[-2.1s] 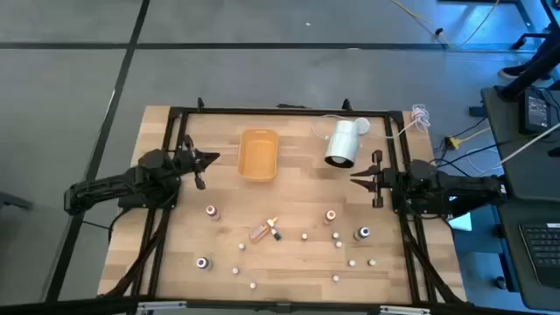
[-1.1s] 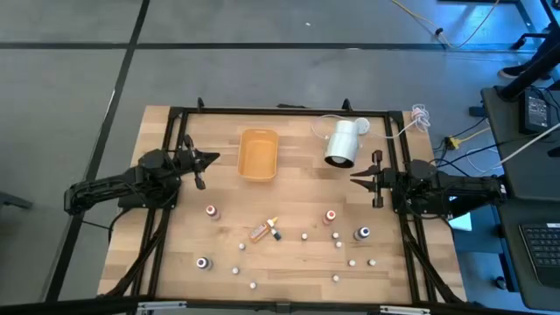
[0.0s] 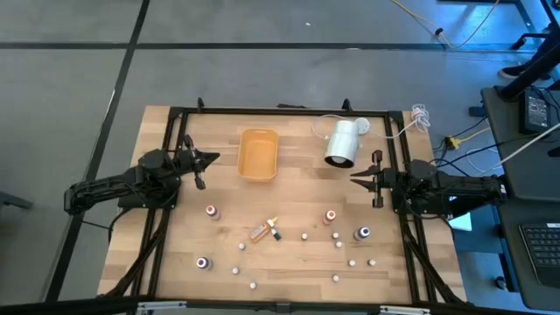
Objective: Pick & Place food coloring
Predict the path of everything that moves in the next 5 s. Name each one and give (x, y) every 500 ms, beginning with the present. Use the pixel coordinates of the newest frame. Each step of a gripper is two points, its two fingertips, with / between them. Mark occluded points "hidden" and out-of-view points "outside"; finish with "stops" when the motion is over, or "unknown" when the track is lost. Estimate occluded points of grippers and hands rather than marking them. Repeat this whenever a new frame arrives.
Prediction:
robot's left gripper: (220, 155)/(220, 155) (220, 155)/(220, 155) (220, 155)/(220, 155) (220, 155)/(220, 155) (220, 155)/(220, 155) (220, 155)/(220, 155) (220, 155)/(220, 155) (220, 155)/(220, 155) (220, 153)/(221, 156) (216, 149)/(218, 161) (213, 144)/(216, 156)

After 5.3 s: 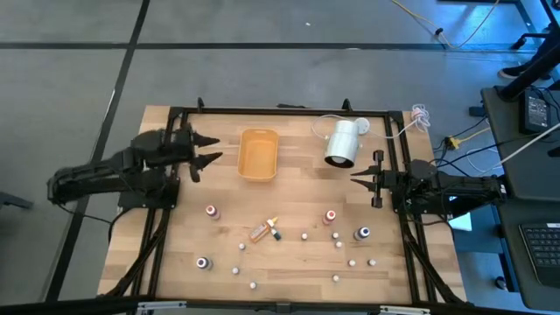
red food coloring bottle: (213, 213) (213, 213) hidden hidden hidden hidden hidden hidden hidden (257, 145) hidden
robot's left gripper: (222, 143)/(224, 154) (231, 179)/(231, 191) (223, 196)/(222, 208) (214, 201)/(213, 213) (211, 201)/(210, 213) (211, 201)/(211, 213) (212, 200)/(211, 211) (213, 201)/(212, 207) (235, 164)/(238, 170) (248, 135)/(251, 140) (249, 133)/(252, 137)

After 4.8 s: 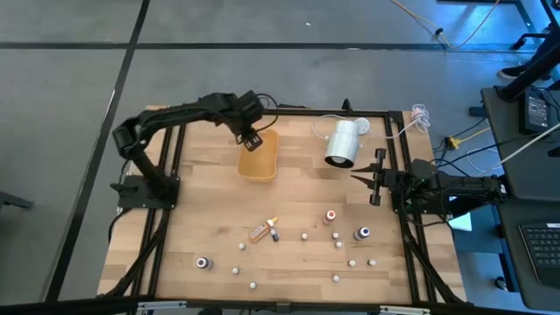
robot's left gripper: (249, 132)/(252, 137) (247, 136)/(250, 141) (245, 135)/(249, 140) (245, 134)/(249, 140) (248, 128)/(253, 135) (247, 135)/(250, 145) (246, 169)/(247, 181) (224, 201)/(225, 214) (217, 237)/(218, 249) (211, 250)/(213, 262) (208, 255)/(209, 267)

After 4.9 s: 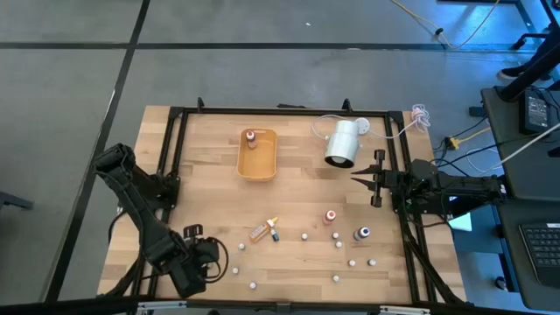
purple food coloring bottle: hidden hidden hidden hidden hidden hidden hidden hidden hidden (238, 210) (253, 163)
robot's left gripper: (208, 255)/(209, 267) (208, 255)/(209, 267) (205, 254)/(206, 266) (202, 256)/(202, 268) (203, 256)/(203, 268) (202, 257)/(202, 269) (203, 256)/(203, 268) (202, 259)/(202, 267) (211, 251)/(212, 257) (228, 204)/(231, 210) (249, 146)/(252, 151)

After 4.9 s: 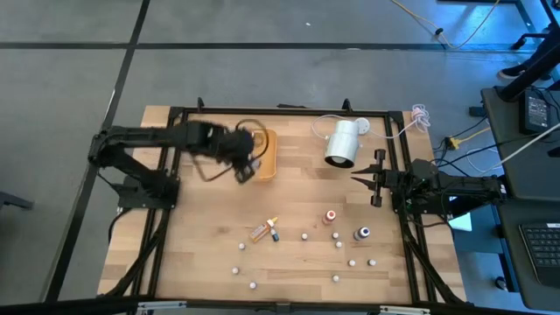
purple food coloring bottle: (253, 163) hidden hidden hidden hidden hidden hidden (260, 139) stops
robot's left gripper: (245, 155)/(248, 160) (261, 136)/(264, 141) (260, 136)/(263, 141) (259, 134)/(262, 139) (259, 134)/(262, 140) (262, 126)/(265, 132) (262, 138)/(263, 146) (252, 146)/(253, 153) stops
robot's right gripper: (351, 177)/(351, 173) (350, 178)/(351, 174) (350, 178)/(350, 174) (350, 178)/(350, 174) (350, 178)/(350, 174) (352, 183)/(351, 179) (355, 185)/(354, 181) (355, 207)/(354, 203) (369, 230)/(369, 225) (368, 227)/(369, 223) (363, 236)/(367, 221)

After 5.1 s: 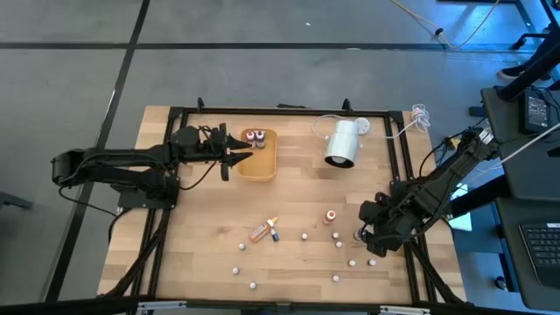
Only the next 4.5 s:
blue food coloring bottle: (361, 234) (361, 234) (361, 234) (361, 234) (361, 234) hidden hidden (291, 158) stops
robot's right gripper: (360, 238)/(363, 221) (363, 235)/(369, 220) (364, 237)/(369, 224) (364, 235)/(366, 228) (365, 235)/(367, 228) (369, 219)/(372, 212) (329, 185)/(331, 177) (299, 159)/(298, 152) (294, 156)/(294, 150) (294, 157)/(293, 149)

